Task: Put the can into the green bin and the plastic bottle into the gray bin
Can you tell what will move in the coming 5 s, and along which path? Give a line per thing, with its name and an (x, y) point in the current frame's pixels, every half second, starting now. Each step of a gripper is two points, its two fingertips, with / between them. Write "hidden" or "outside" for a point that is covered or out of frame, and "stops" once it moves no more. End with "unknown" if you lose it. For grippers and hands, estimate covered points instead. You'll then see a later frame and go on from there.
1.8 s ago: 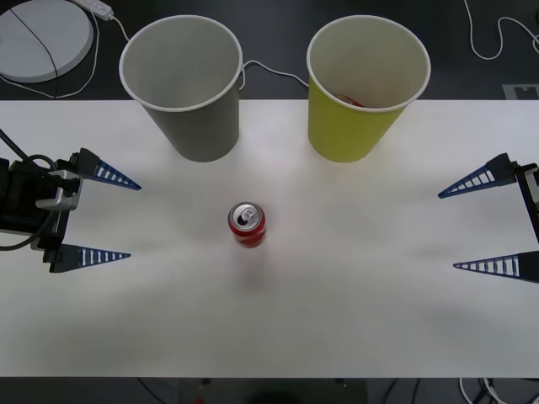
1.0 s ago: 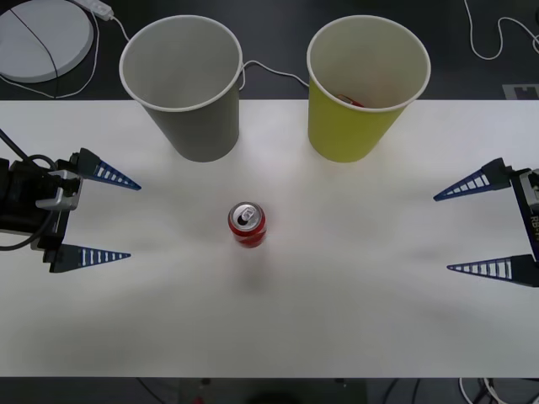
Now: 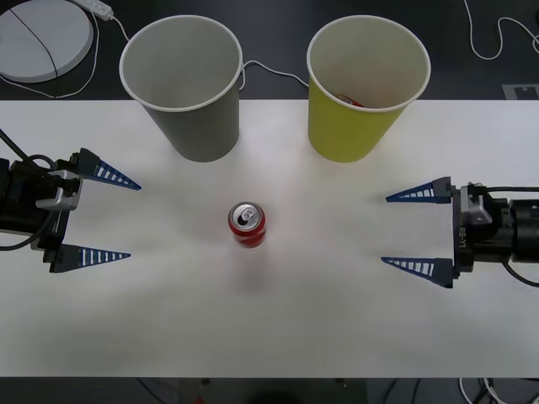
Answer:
red soda can: (248, 225) (248, 225) (248, 225) (248, 225) (248, 225) (248, 225) (245, 227) (248, 227) (273, 223) (316, 215) (375, 202)
robot's right gripper: (384, 259)/(387, 203) (347, 260)/(357, 208) (313, 259)/(329, 208) (277, 259)/(296, 210) (246, 256)/(269, 209) (224, 253)/(249, 208) (223, 246)/(243, 211) (231, 232)/(237, 221) (255, 230)/(260, 218) (297, 224)/(300, 212) (356, 210)/(358, 198)

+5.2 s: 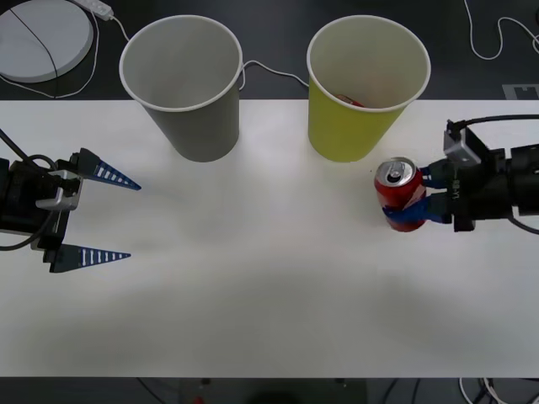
red soda can: (401, 194) (462, 170) (502, 117) (454, 66) (413, 33) (390, 29) (375, 59) (360, 90) (351, 108) stops
robot's right gripper: (382, 204)/(383, 192) (441, 182)/(444, 171) (473, 128)/(478, 120) (427, 80)/(434, 72) (387, 44)/(396, 37) (371, 42)/(379, 34) (360, 55)/(393, 20) (392, 57)/(418, 20) (436, 115)/(449, 62) (465, 191)/(462, 123) (480, 239)/(468, 168)

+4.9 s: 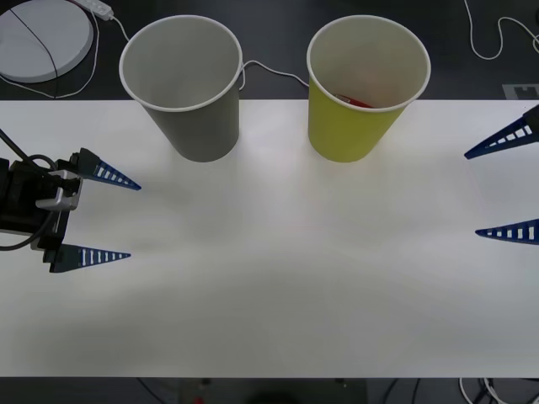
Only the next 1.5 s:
robot's right gripper: (480, 230)/(468, 159) (477, 254)/(464, 184) (471, 270)/(459, 201) (460, 272)/(450, 204)

